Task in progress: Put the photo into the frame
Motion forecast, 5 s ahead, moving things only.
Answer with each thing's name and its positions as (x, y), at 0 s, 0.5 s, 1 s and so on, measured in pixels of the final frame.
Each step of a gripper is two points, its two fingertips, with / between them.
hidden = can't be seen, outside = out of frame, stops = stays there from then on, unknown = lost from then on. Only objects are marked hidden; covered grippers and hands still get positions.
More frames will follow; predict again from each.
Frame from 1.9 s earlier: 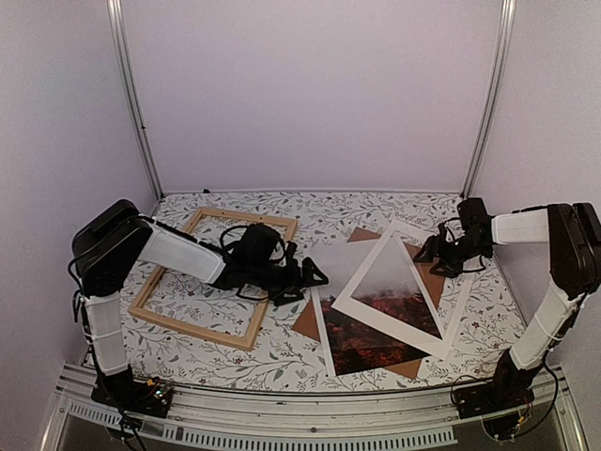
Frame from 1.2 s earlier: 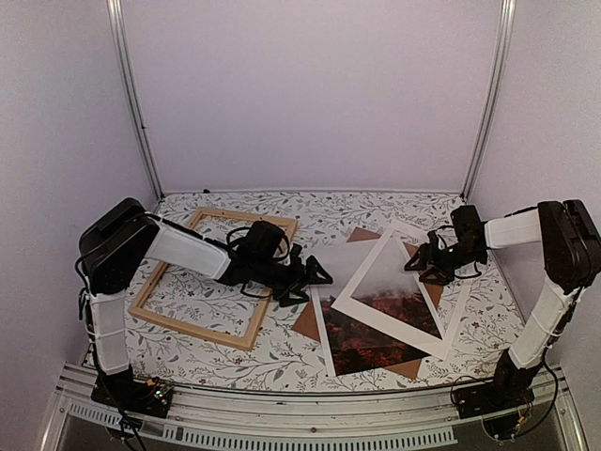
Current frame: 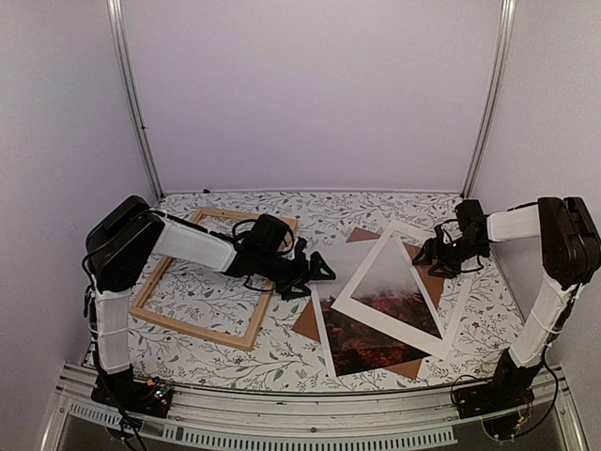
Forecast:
robot's left gripper: (310, 293)/(334, 278) (311, 293)/(335, 277) (312, 293)/(335, 276) (307, 291)/(334, 278) (306, 291)/(333, 281) (313, 293)/(338, 283) (316, 297)/(337, 280) (317, 298)/(335, 279) (324, 291)/(337, 272) (326, 286)/(339, 269) (325, 284)/(340, 269)
robot's right gripper: (413, 264)/(428, 274) (407, 265)/(421, 274) (402, 268)/(415, 278) (418, 277)/(437, 285) (419, 295)/(438, 302) (411, 294)/(430, 301) (398, 294)/(416, 301) (393, 292)/(409, 299) (394, 289)/(411, 297) stops

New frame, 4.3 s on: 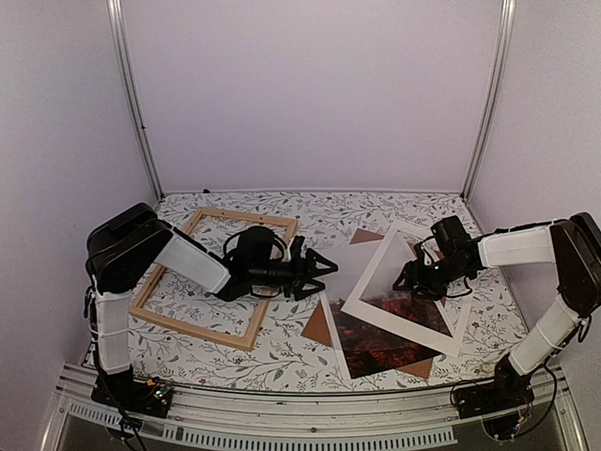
robot's left gripper: (326, 287)/(338, 269) (328, 282)/(341, 266) (311, 290)/(333, 278) (307, 289)/(332, 278) (308, 290)/(333, 278) (312, 299)/(335, 282) (304, 303)/(329, 286) (302, 303)/(328, 286) (304, 304)/(329, 286) (305, 304)/(328, 286) (299, 305)/(324, 287)
robot's right gripper: (394, 289)/(411, 296) (393, 288)/(411, 295) (412, 274)/(432, 282) (417, 271)/(437, 278) (412, 270)/(428, 278) (404, 274)/(420, 282) (403, 276)/(419, 285) (416, 272)/(433, 279) (403, 274)/(420, 282) (396, 276)/(412, 284) (389, 280)/(404, 288)

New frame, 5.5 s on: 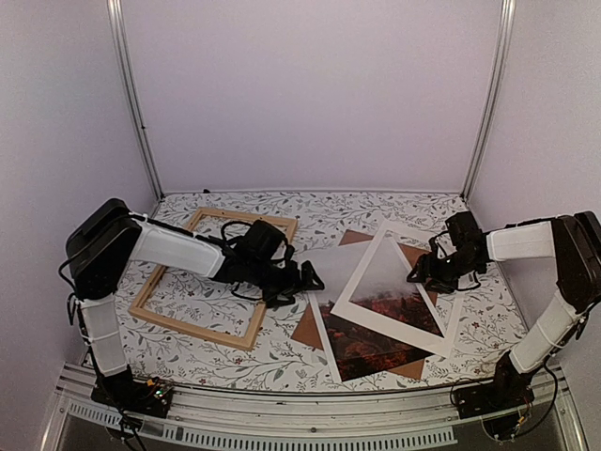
robot's left gripper: (295, 302)/(323, 288) (299, 302)/(326, 288) (301, 303)/(328, 287) (298, 302)/(328, 289) (307, 307)/(337, 292) (307, 309)/(336, 293) (304, 311)/(333, 293) (306, 311)/(336, 292) (307, 308)/(334, 287) (295, 297)/(323, 278) (295, 292)/(323, 275)
robot's right gripper: (407, 280)/(425, 288) (402, 282)/(420, 290) (396, 283)/(413, 291) (396, 283)/(413, 290) (405, 283)/(423, 290) (405, 284)/(423, 291) (413, 284)/(431, 291) (404, 284)/(421, 290) (391, 289)/(404, 297) (398, 279)/(414, 287) (401, 264)/(418, 271)

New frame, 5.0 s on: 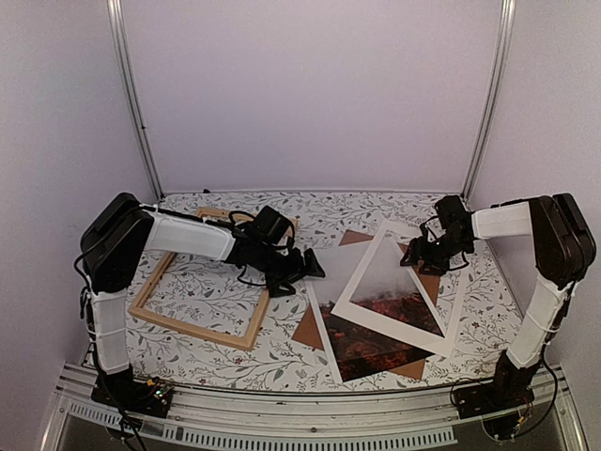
clear plastic sheet: (364, 294) (361, 295) (359, 295) (360, 294) (361, 293) (361, 293) (361, 292) (363, 287) (364, 283) (365, 280) (367, 276)
robot's left gripper: (294, 292)/(323, 275) (300, 293)/(327, 274) (301, 293)/(327, 273) (304, 292)/(328, 271) (306, 291)/(328, 270) (310, 289)/(327, 271) (318, 286)/(332, 269) (327, 280)/(339, 264) (337, 266)/(349, 253) (341, 261)/(352, 251) (335, 271)/(346, 262)
robot's right gripper: (401, 264)/(419, 272) (395, 262)/(411, 270) (393, 263)/(408, 271) (383, 268)/(396, 278) (381, 271)/(393, 281) stops

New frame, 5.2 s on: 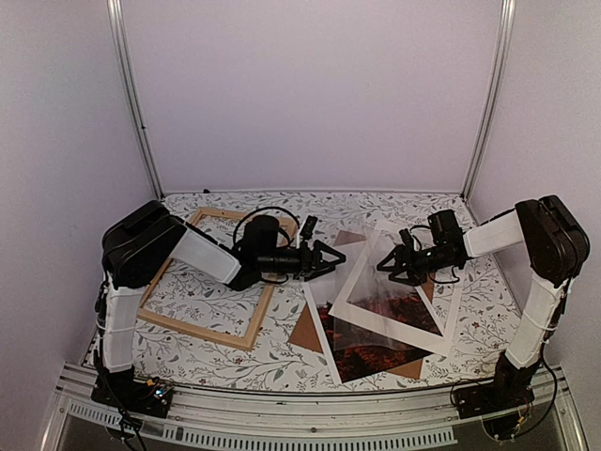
clear plastic sheet: (367, 275) (368, 275) (370, 273) (369, 267) (363, 275) (362, 282) (362, 286) (360, 290) (321, 231) (279, 190) (282, 175)
robot's left gripper: (336, 268)/(346, 260) (336, 267)/(346, 261) (336, 266)/(344, 261) (346, 262)/(351, 259) (347, 266)/(355, 263) (338, 274)/(351, 265) (331, 278)/(344, 269) (333, 275)/(333, 275) (305, 225)/(305, 225) (231, 181)/(231, 181) (244, 171)/(244, 171)
robot's right gripper: (378, 272)/(390, 281) (378, 271)/(390, 281) (378, 270)/(390, 280) (378, 270)/(390, 280) (378, 271)/(390, 280) (378, 271)/(390, 280) (378, 271)/(390, 280) (378, 270)/(390, 280) (394, 237)/(413, 244) (361, 241)/(382, 246) (346, 228)/(362, 235)

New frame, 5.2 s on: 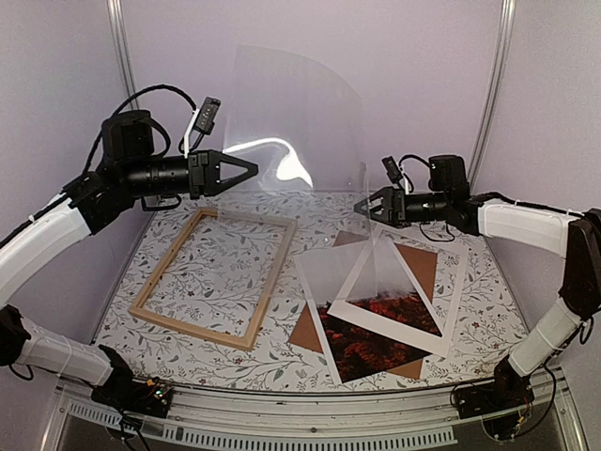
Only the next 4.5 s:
clear plastic sheet: (305, 171) (303, 171) (311, 178) (314, 177) (317, 184) (317, 189) (319, 193) (321, 196) (326, 200) (339, 206)
robot's left gripper: (258, 168)/(258, 168) (259, 167)/(259, 167) (266, 166)/(266, 166) (272, 176)/(272, 176) (270, 180)/(270, 180) (265, 185)/(265, 185) (269, 193)/(269, 193) (271, 198)/(271, 198) (247, 204)/(262, 197) (163, 219)/(192, 207)
robot's right gripper: (355, 209)/(366, 215) (386, 184)/(395, 194) (385, 177)/(389, 185) (378, 176)/(374, 183) (380, 175)/(376, 180) (380, 177)/(378, 180) (378, 182)/(377, 184) (377, 186)/(377, 186) (378, 181)/(378, 181) (385, 182)/(385, 182)

